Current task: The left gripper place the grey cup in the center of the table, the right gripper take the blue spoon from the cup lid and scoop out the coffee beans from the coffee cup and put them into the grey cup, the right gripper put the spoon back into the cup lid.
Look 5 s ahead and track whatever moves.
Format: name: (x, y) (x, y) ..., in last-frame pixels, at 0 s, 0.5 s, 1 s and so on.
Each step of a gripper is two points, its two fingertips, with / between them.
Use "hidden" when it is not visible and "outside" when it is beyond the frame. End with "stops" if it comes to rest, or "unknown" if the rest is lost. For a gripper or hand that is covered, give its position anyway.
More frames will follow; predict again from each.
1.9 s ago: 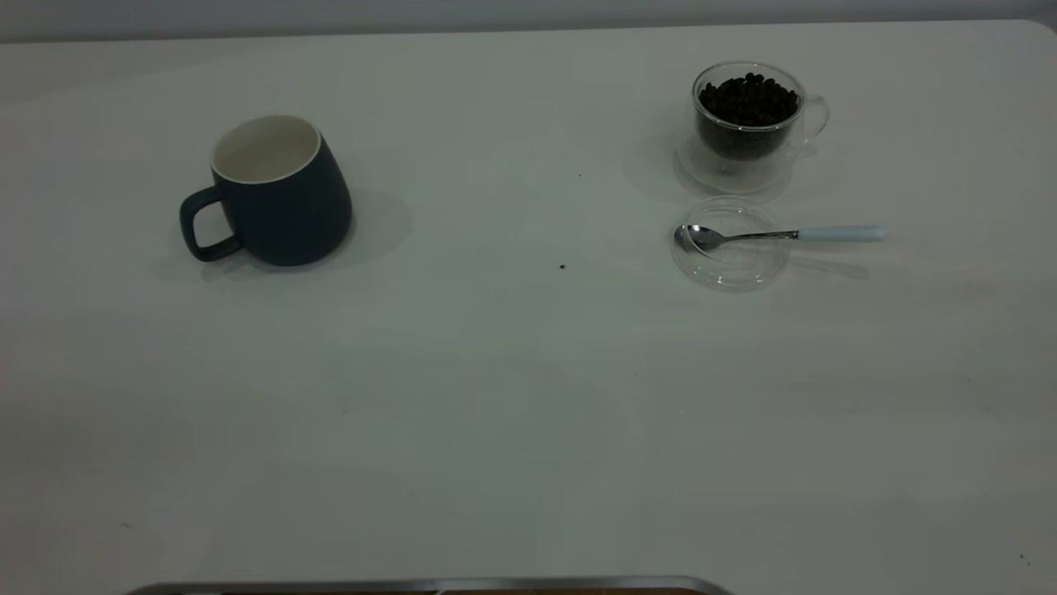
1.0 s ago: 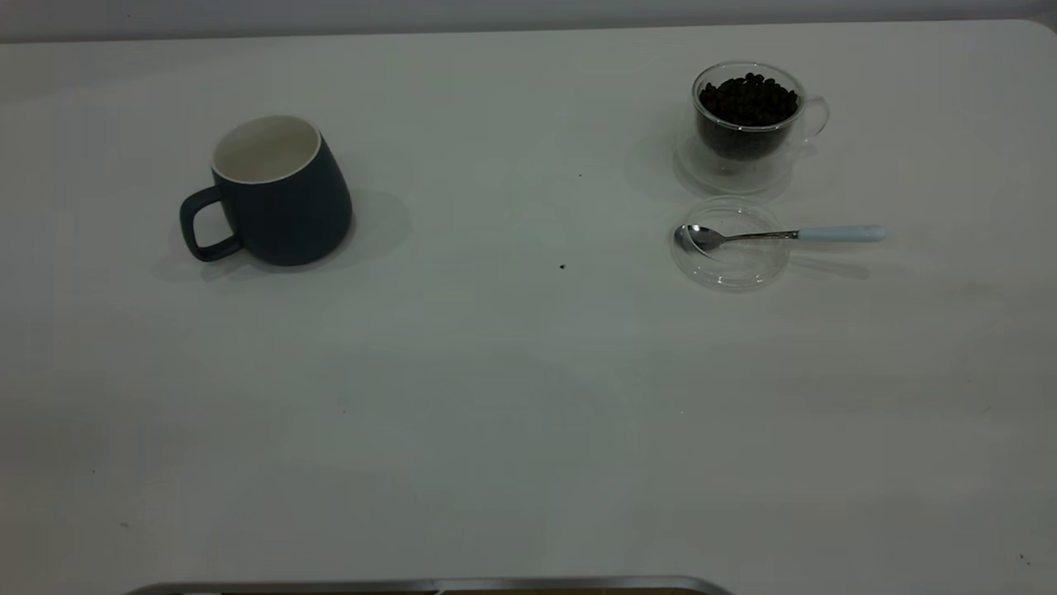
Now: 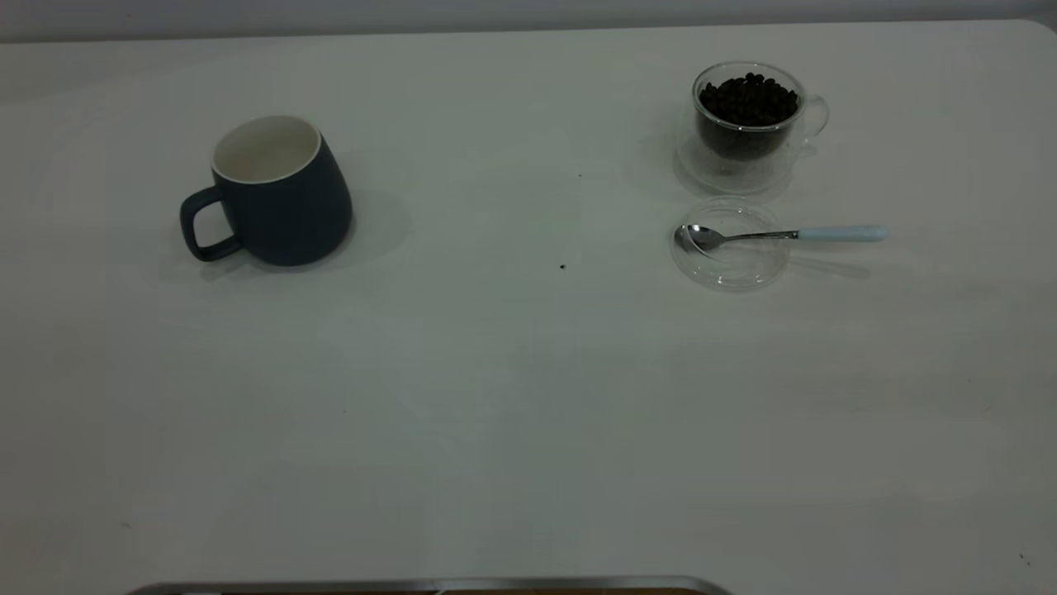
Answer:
dark grey mug: (277, 190) (277, 190) (277, 190) (277, 190) (279, 192) (281, 194) (338, 190) (443, 188) (481, 183) stops
robot's left gripper: outside outside outside (38, 111)/(53, 152) (173, 135)/(174, 182) (207, 163)/(196, 210) (292, 183)/(279, 232) (396, 182)/(390, 233) (424, 179)/(418, 231) (348, 102)/(349, 151) outside

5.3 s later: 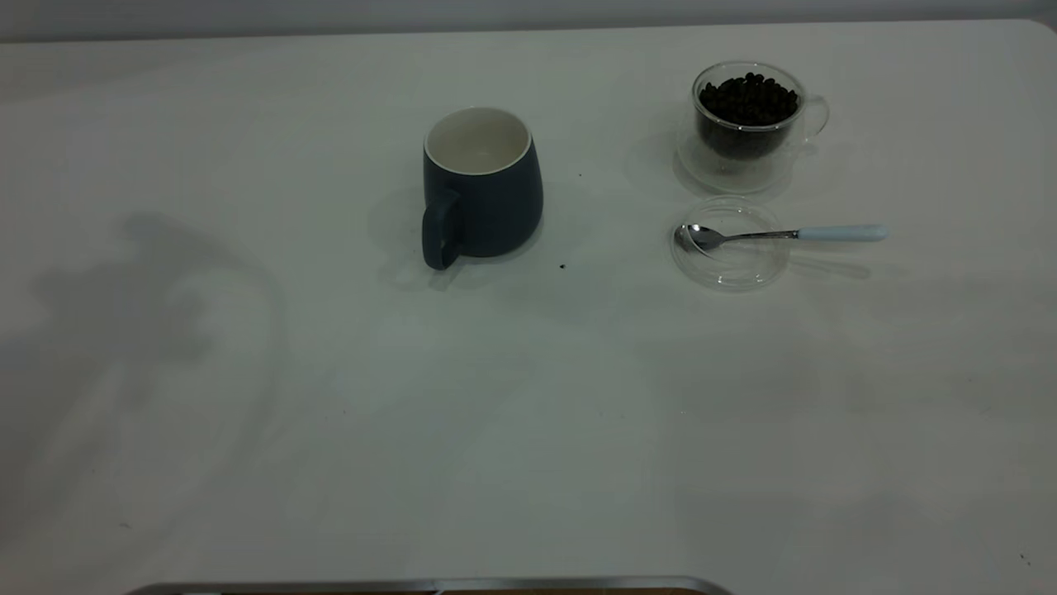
robot's right gripper: outside outside outside outside outside outside outside outside (899, 99)/(961, 119) (933, 177)/(985, 207) (892, 207)/(933, 239)

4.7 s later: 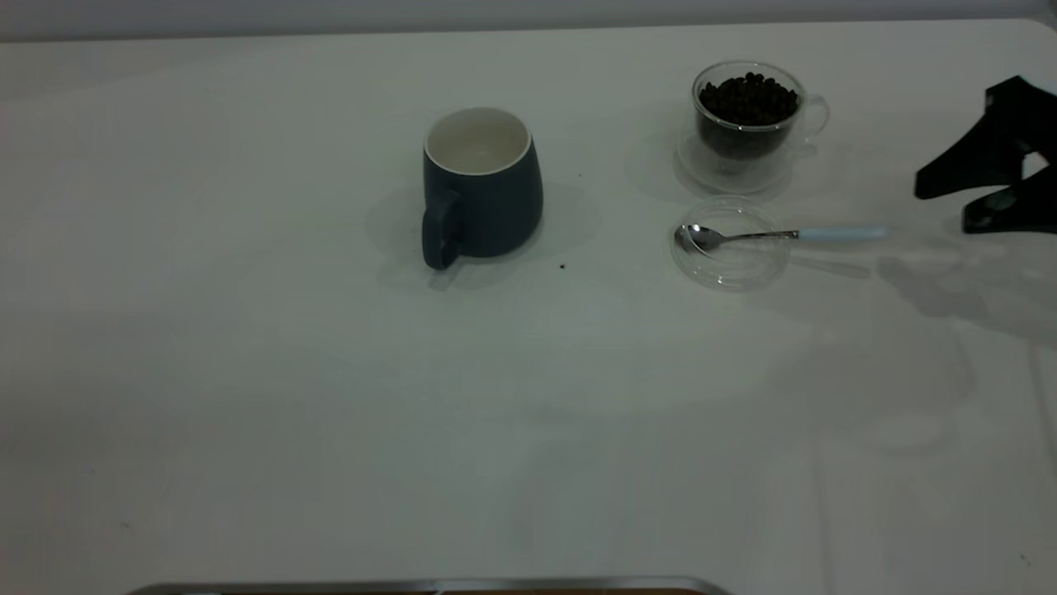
blue-handled spoon: (780, 236) (780, 236) (780, 236) (780, 236) (780, 236) (774, 228) (792, 154) (820, 43) (829, 36) (829, 92) (822, 106)
robot's right gripper: (918, 187)/(963, 221) (876, 206)/(912, 240) (857, 225)/(888, 262) (828, 219)/(855, 257) (815, 220)/(840, 255) (817, 228)/(824, 239) (838, 189)/(843, 196) outside (859, 59)/(864, 68) (874, 89)/(879, 98) (870, 97)/(874, 106)

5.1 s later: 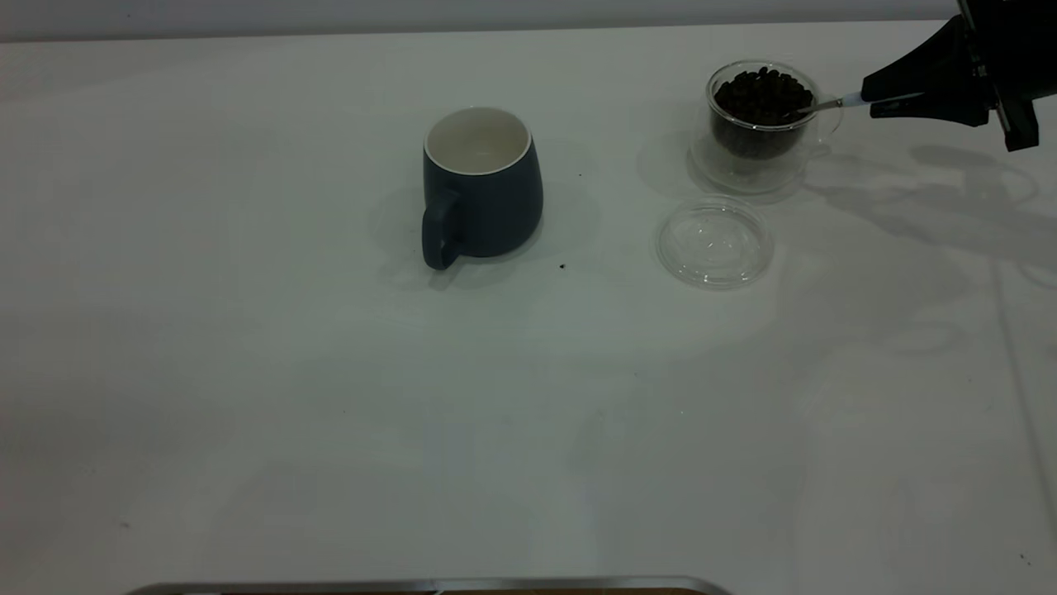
blue-handled spoon: (821, 107) (845, 93) (862, 74) (857, 57) (758, 68) (612, 76) (543, 93) (540, 102) (552, 64) (597, 29) (760, 99)
robot's right gripper: (870, 96)/(874, 106) (892, 86)/(896, 96) (916, 69)/(918, 80) (909, 53)/(910, 65) (810, 60)/(813, 72) (647, 60)/(650, 73) (579, 87)/(584, 97) (586, 90)/(591, 98) (603, 105)/(609, 107) outside (856, 71)/(861, 79)

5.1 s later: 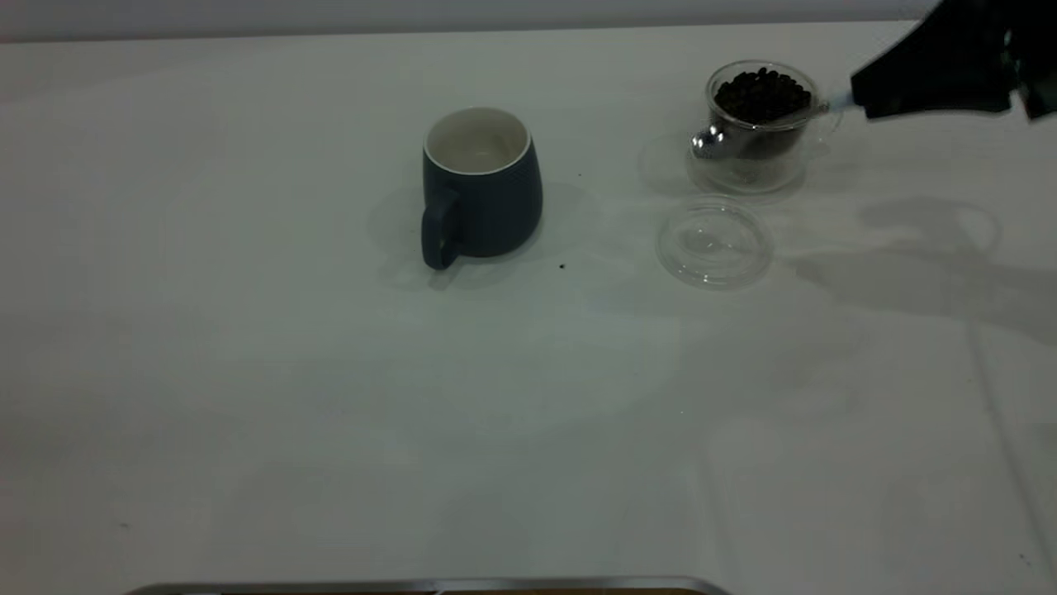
blue-handled spoon: (799, 116) (776, 217) (766, 233) (761, 243) stops
robot's right gripper: (858, 102)/(864, 110) (825, 206)/(831, 214) (814, 230)/(820, 239) (808, 225)/(839, 263) (850, 186)/(896, 219) outside/(963, 11) outside outside outside outside outside

